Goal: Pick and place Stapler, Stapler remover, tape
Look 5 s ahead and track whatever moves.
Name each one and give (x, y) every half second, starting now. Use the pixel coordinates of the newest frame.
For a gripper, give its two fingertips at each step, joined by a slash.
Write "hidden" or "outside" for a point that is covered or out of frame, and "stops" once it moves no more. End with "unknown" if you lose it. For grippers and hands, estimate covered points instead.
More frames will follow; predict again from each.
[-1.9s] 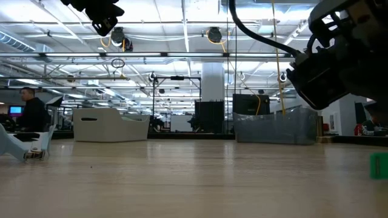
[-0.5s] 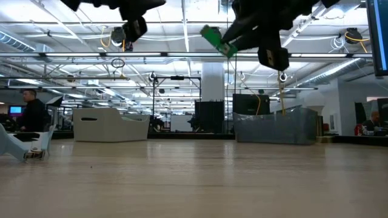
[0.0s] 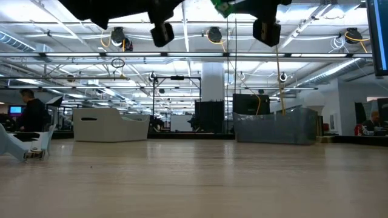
robot's right gripper: (222, 9)/(223, 15) outside outside outside outside outside outside outside outside outside outside

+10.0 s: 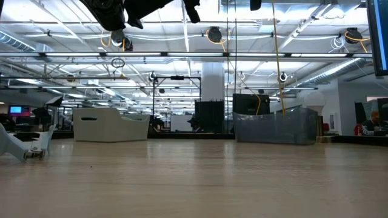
green stapler: hidden hidden hidden hidden hidden hidden hidden hidden (132, 67) (120, 94) hidden
robot's left gripper: outside outside outside outside outside outside outside (212, 8)/outside (160, 64)/(164, 60) (123, 99)/(128, 99) (116, 125)/(122, 126)

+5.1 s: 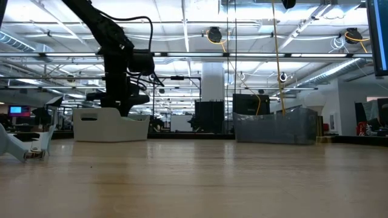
light blue stapler: (24, 145) (24, 145) (24, 145) (24, 145) (24, 145) (24, 145) (24, 145) (24, 145) (24, 145) (25, 145) (39, 143)
robot's left gripper: (117, 126)/(122, 126) (116, 125)/(125, 127) (131, 102)/(141, 99) (136, 39)/(141, 28) (106, 49)/(101, 39) (83, 105)/(64, 103) (68, 119)/(41, 118) (67, 132)/(41, 132) (70, 132)/(51, 132) (59, 133)/(49, 134) (53, 133)/(51, 133)

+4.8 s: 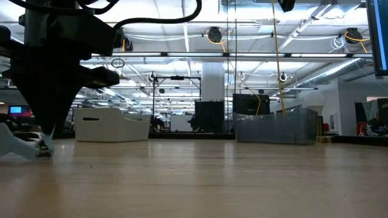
light blue stapler: (26, 145) (62, 135) (166, 39) hidden hidden hidden hidden hidden hidden hidden hidden
robot's left gripper: (58, 133)/(52, 133) (76, 126)/(76, 126) (159, 41)/(159, 41) outside outside outside outside outside outside outside outside

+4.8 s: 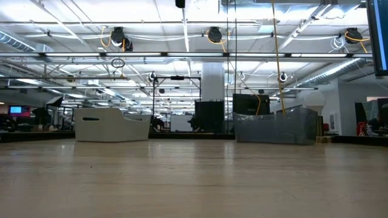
light blue stapler: hidden hidden (240, 18) (246, 56) (252, 94) (260, 123) (264, 129) (264, 131) stops
robot's left gripper: outside outside (215, 3)/(216, 0) outside outside outside outside outside outside (207, 12)/(207, 10) (128, 34)/(129, 32)
robot's right gripper: outside outside (249, 28)/(249, 28) (267, 82)/(267, 82) (268, 109)/(268, 109) (264, 124)/(264, 124) (268, 128)/(268, 128) (268, 128)/(269, 128) (261, 104)/(263, 105) (265, 37)/(265, 39) (284, 34)/(284, 36)

